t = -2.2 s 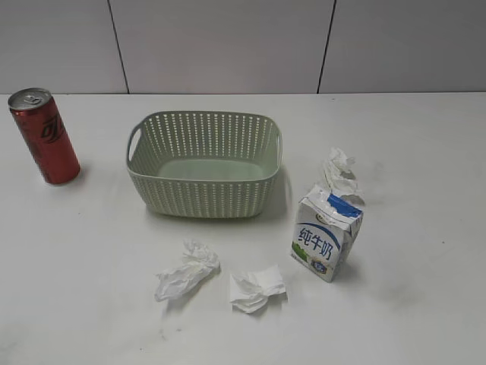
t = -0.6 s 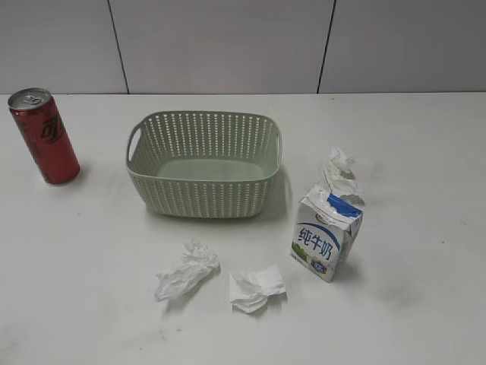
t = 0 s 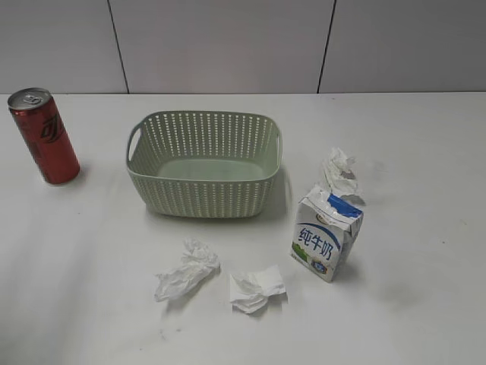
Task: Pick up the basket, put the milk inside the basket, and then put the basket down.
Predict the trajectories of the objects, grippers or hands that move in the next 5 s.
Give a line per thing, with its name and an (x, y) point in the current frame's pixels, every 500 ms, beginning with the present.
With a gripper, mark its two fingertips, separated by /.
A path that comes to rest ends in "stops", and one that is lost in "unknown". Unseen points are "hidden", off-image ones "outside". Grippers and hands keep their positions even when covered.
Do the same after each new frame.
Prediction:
green plastic basket: (204, 163) (204, 163) (204, 163) (204, 165) (203, 161) (202, 152) (200, 157) (198, 158) stops
robot's left gripper: outside (58, 44)/(104, 53) (119, 144)/(155, 151) (144, 148)/(148, 148) (144, 149)/(144, 149) (139, 136)/(139, 136) (137, 140)/(137, 140) stops
robot's right gripper: outside outside outside outside outside outside outside (338, 183)/(373, 145) (317, 231)/(347, 196) (310, 248)/(333, 223) (311, 242)/(326, 227)

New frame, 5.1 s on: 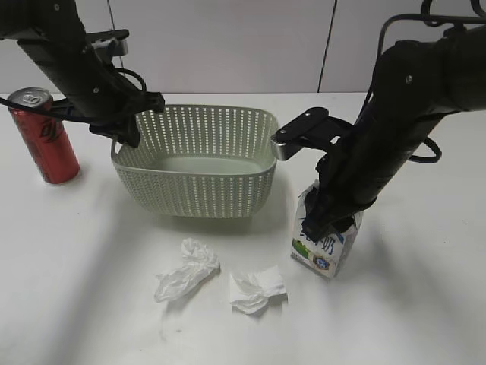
green plastic basket: (196, 160) (197, 160) (198, 159) (199, 160) (198, 163) (199, 161) (205, 161) (210, 163) stops
white and blue milk carton: (327, 230) (335, 165) (288, 75) (248, 128) (230, 154) (230, 151) (234, 151) (238, 154) stops
robot's left gripper: (134, 142)/(134, 142) (134, 142)/(134, 142) (135, 141)/(135, 141) (137, 141)/(137, 141) (135, 141)/(135, 141) (137, 138)/(137, 138) (149, 145)/(149, 145) (140, 146)/(165, 145) (102, 100)/(149, 98) outside outside
robot's right gripper: (310, 240)/(325, 225) (317, 181)/(330, 166) (263, 80)/(278, 66) (215, 148)/(227, 134) (203, 141)/(227, 116) (344, 27)/(387, 7) outside outside outside outside outside

